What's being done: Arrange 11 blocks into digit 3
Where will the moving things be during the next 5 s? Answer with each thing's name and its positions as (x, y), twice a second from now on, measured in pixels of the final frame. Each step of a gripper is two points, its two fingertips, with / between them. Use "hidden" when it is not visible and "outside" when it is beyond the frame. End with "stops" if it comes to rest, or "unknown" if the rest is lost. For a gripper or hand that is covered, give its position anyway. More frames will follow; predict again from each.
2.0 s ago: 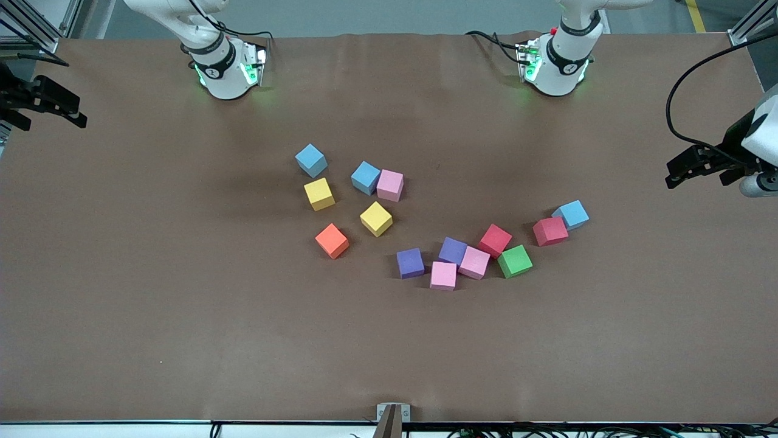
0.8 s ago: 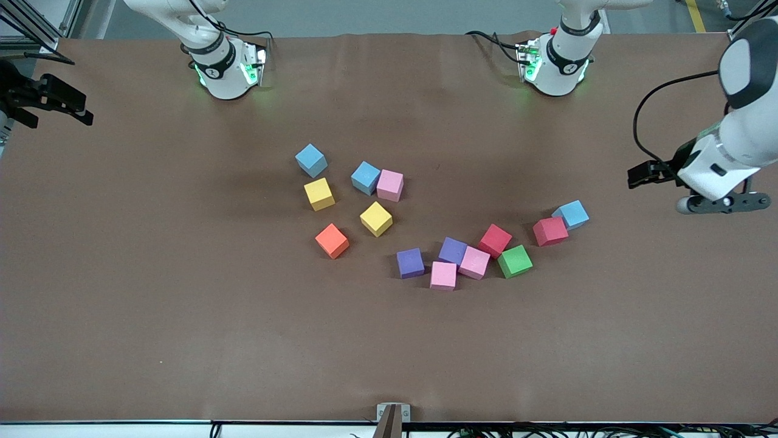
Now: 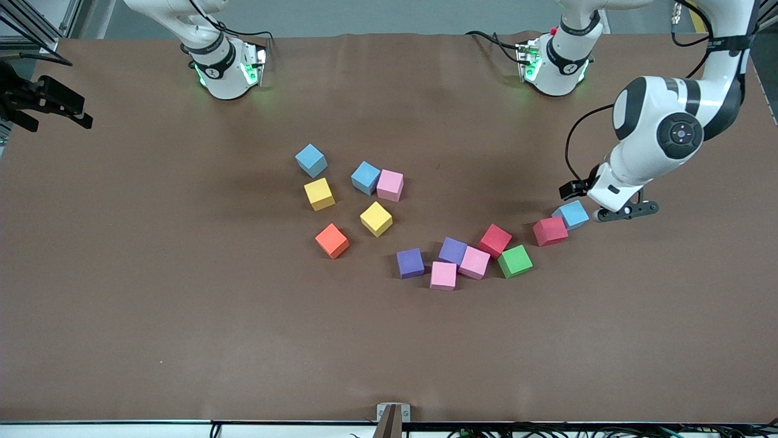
light blue block: (570, 215) (570, 215) (569, 216) (571, 217) (571, 218) (570, 219) (568, 219) (564, 220) (554, 217) (500, 191) (458, 177)
robot's left gripper: (566, 198)/(600, 192) (557, 204)/(589, 196) (549, 214)/(578, 205) (553, 216)/(582, 207) (560, 216)/(590, 206) (558, 211)/(587, 201) (554, 218)/(582, 208) (554, 228)/(582, 219) (551, 226)/(570, 220) (483, 188)/(503, 184) (417, 145)/(436, 142)
robot's right gripper: (39, 127)/(90, 124) (37, 128)/(88, 125) (35, 128)/(87, 125) (35, 127)/(87, 123) (30, 133)/(82, 131) (39, 177)/(86, 177) (75, 201)/(114, 210) (171, 203)/(204, 224) (231, 202)/(258, 227) (247, 195)/(269, 221) (256, 185)/(274, 212)

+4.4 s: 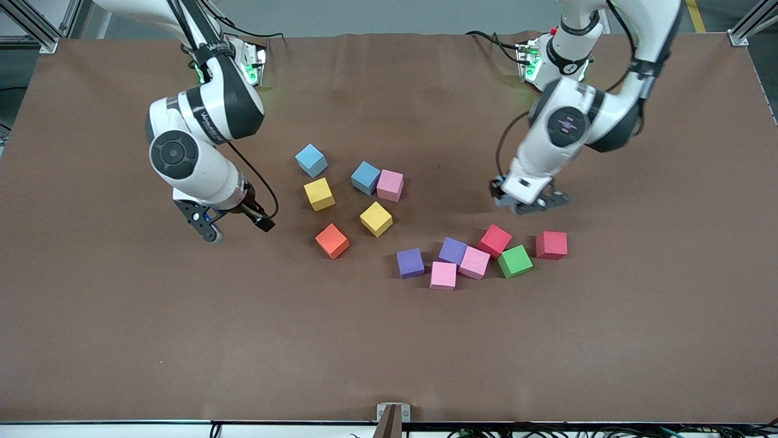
light blue block: (506, 193) (464, 179) (422, 164) (390, 153) (390, 153) hidden hidden hidden (390, 153) stops
light blue block: (366, 178) (366, 178) (366, 178) (366, 178) (366, 178) (366, 178) (366, 178) (366, 178) (366, 178) (368, 186) (370, 195)
yellow block: (320, 193) (320, 193) (320, 193) (320, 193) (321, 193) (321, 193) (328, 183) (339, 166) (350, 149) (354, 159) (358, 169)
robot's left gripper: (495, 195)/(515, 190) (423, 148)/(443, 146) (388, 149)/(407, 147) (381, 156)/(399, 155) (382, 157)/(400, 156) (378, 160)/(408, 157) (389, 184)/(421, 177) (398, 232)/(428, 221) (393, 260)/(422, 247) (398, 267)/(426, 254) (401, 267)/(418, 258)
robot's right gripper: (246, 196)/(268, 222) (252, 188)/(271, 214) (275, 182)/(290, 209) (303, 180)/(316, 206) (306, 179)/(318, 205) (309, 182)/(319, 208) (313, 187)/(318, 204) (326, 163)/(331, 179) (343, 139)/(347, 155) (348, 149)/(350, 165) (352, 160)/(353, 177)

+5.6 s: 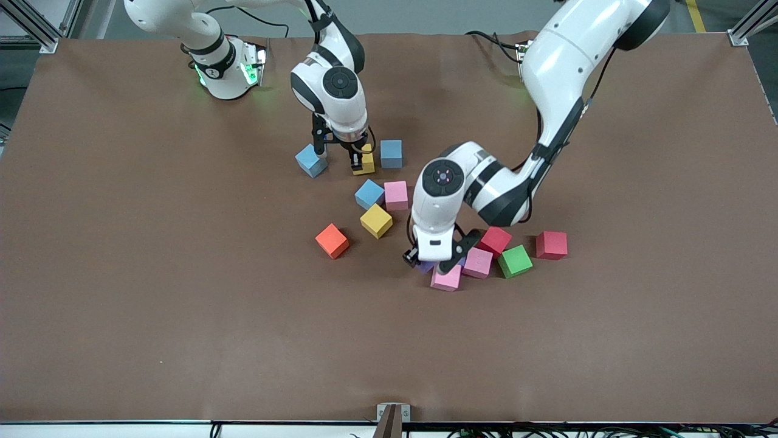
purple block: (425, 259) (430, 194) (424, 162) (412, 159) stops
robot's left gripper: (416, 261)/(429, 247) (427, 197)/(431, 180) (422, 170)/(421, 153) (410, 170)/(409, 154) (410, 170)/(408, 154) (412, 168)/(410, 152) (410, 165)/(409, 149) (410, 164)/(409, 148) (410, 164)/(408, 148) (409, 164)/(408, 147) (404, 168)/(402, 141)
robot's right gripper: (357, 150)/(359, 166) (360, 145)/(362, 161) (361, 147)/(363, 163) (362, 147)/(364, 164) (362, 147)/(364, 163) (362, 147)/(364, 163) (363, 148)/(364, 162) (361, 140)/(363, 167) (360, 139)/(362, 166) (356, 131)/(358, 159) (324, 130)/(337, 157)

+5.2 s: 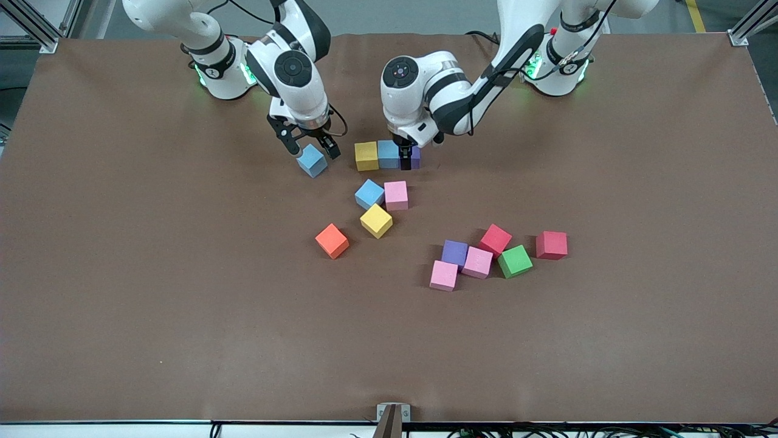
light blue block: (311, 159) (311, 159) (311, 160) (313, 162) (314, 164) (319, 161) (327, 159) (337, 162) (348, 174) (355, 180) (363, 184)
robot's left gripper: (406, 166)/(405, 138) (418, 173)/(415, 143) (445, 226)/(444, 192) (475, 264)/(477, 230) (467, 277)/(471, 244) (467, 279)/(471, 247) (468, 275)/(472, 244) (468, 273)/(475, 243) (473, 272)/(479, 249) (477, 272)/(481, 255) (484, 276)/(488, 259)
robot's right gripper: (314, 131)/(332, 154) (296, 142)/(318, 160) (297, 148)/(319, 164) (297, 151)/(318, 166) (306, 157)/(316, 168) (313, 155)/(317, 169) (325, 150)/(327, 165) (332, 154)/(336, 169) (343, 167)/(352, 180) (347, 176)/(361, 184) (357, 180)/(374, 183)

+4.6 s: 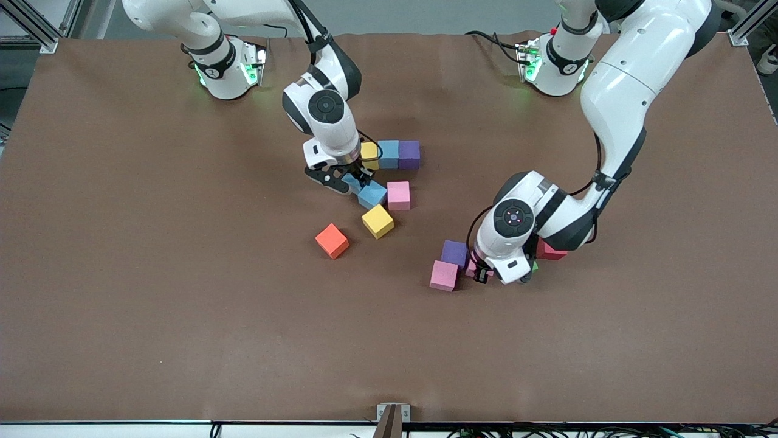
light blue block: (372, 195) (384, 197) (394, 200) stops
pink block: (399, 196) (409, 197) (417, 197) stops
robot's left gripper: (478, 273)/(482, 256) (485, 276)/(488, 259) (486, 275)/(490, 257) (490, 274)/(493, 255) (491, 275)/(494, 257) stops
robot's right gripper: (348, 177)/(363, 183) (360, 180)/(377, 184) (362, 184)/(379, 187) (353, 181)/(371, 184) (356, 181)/(373, 181) stops

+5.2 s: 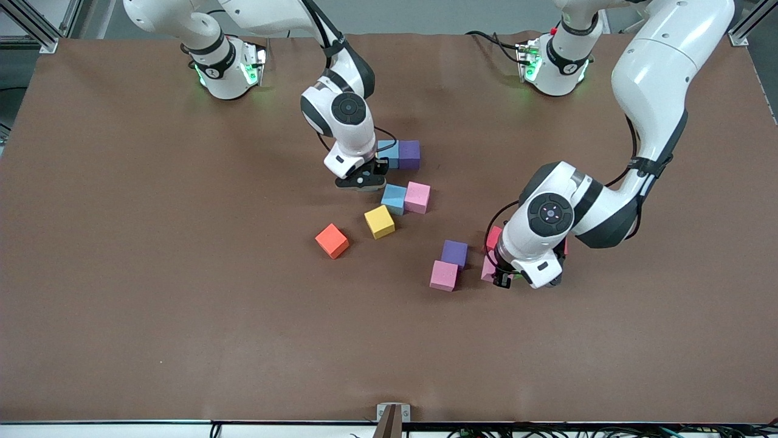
robot's right gripper: (357, 179)/(374, 178) (357, 179)/(374, 178) (356, 179)/(375, 177) (350, 177)/(380, 176) (345, 173)/(376, 172) (315, 171)/(346, 181) (341, 172)/(366, 194) (374, 183)/(383, 213) (388, 183)/(388, 213) (393, 178)/(393, 208) (393, 180)/(393, 209)

